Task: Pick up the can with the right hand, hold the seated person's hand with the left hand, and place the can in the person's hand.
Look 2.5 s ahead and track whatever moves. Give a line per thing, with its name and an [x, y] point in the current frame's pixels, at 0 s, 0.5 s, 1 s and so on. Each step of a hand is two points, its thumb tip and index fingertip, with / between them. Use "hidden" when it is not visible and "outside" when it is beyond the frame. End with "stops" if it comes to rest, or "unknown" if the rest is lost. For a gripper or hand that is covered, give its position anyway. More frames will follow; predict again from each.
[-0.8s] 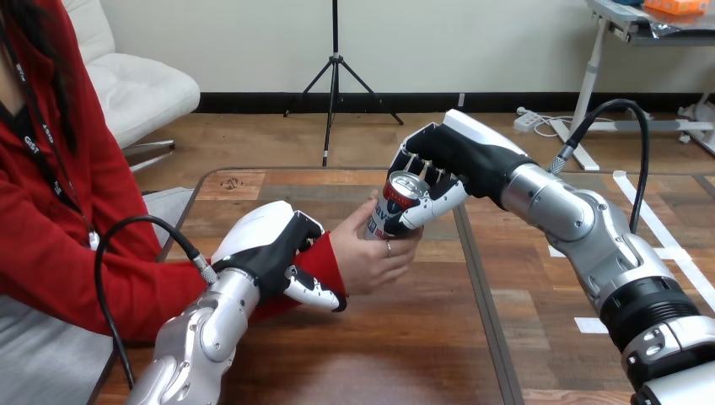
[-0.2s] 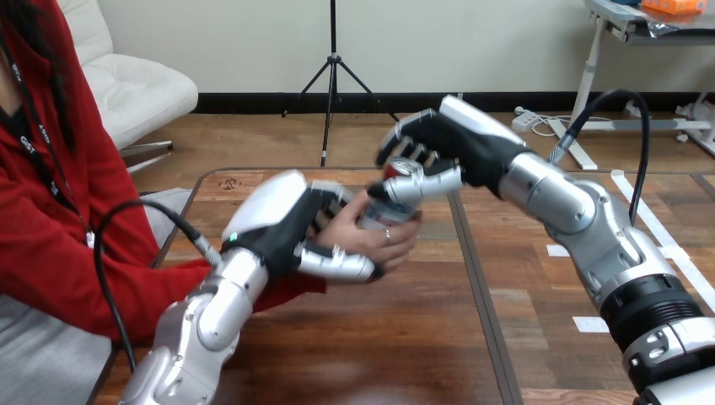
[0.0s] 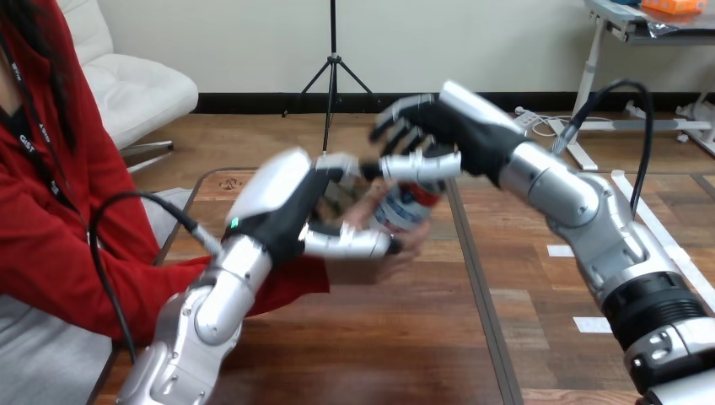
red and silver can: [402, 206] [380, 240] [348, 266] [283, 262] hidden hidden
left robot hand: [397, 245]/[366, 167] [400, 199]/[359, 104] [398, 166]/[348, 62] [379, 183]/[327, 100] [363, 186]/[336, 122] [287, 188]/[301, 161]
right robot hand: [364, 169]/[372, 136] [379, 124]/[380, 87] [394, 94]/[391, 57] [408, 129]/[408, 96] [449, 131]/[420, 92] [499, 147]/[456, 113]
person's hand: [381, 183]/[430, 222] [367, 216]/[402, 259] [339, 245]/[365, 289] [256, 256]/[299, 286] [201, 237]/[244, 275] [168, 261]/[235, 279]

